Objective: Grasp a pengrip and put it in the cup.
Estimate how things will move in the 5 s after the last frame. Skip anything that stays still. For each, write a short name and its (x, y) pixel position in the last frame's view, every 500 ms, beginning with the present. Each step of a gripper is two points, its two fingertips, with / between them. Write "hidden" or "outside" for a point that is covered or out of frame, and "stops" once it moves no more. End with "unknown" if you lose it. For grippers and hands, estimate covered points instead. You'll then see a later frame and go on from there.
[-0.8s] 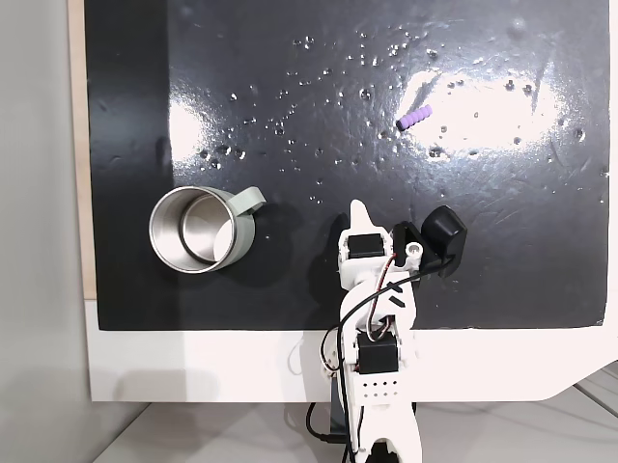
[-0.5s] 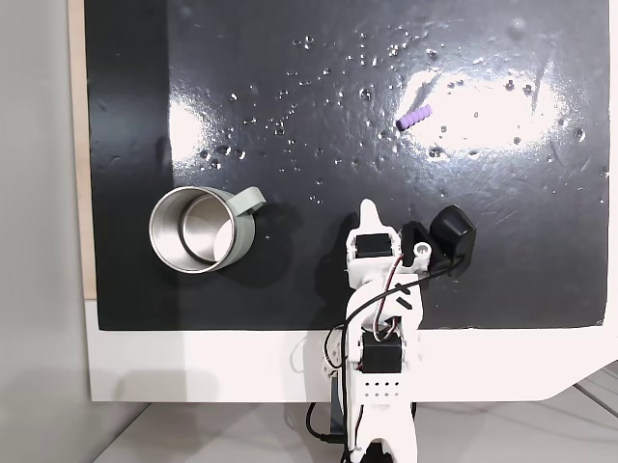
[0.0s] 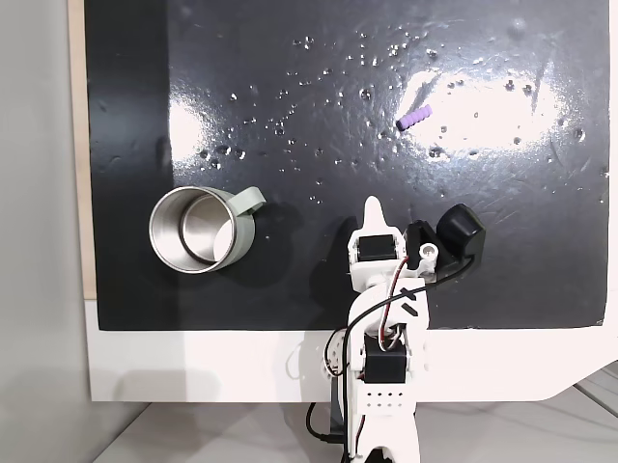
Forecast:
white robot gripper: (372, 197)/(373, 202) (413, 144)/(412, 150) (419, 121)/(416, 143) (426, 99)/(419, 135) (417, 100)/(412, 129) (416, 111)/(413, 125) (362, 133)/(363, 144) (295, 158)/(300, 168) (236, 191)/(243, 199) (194, 222)/(207, 232) (182, 212)/(207, 232)

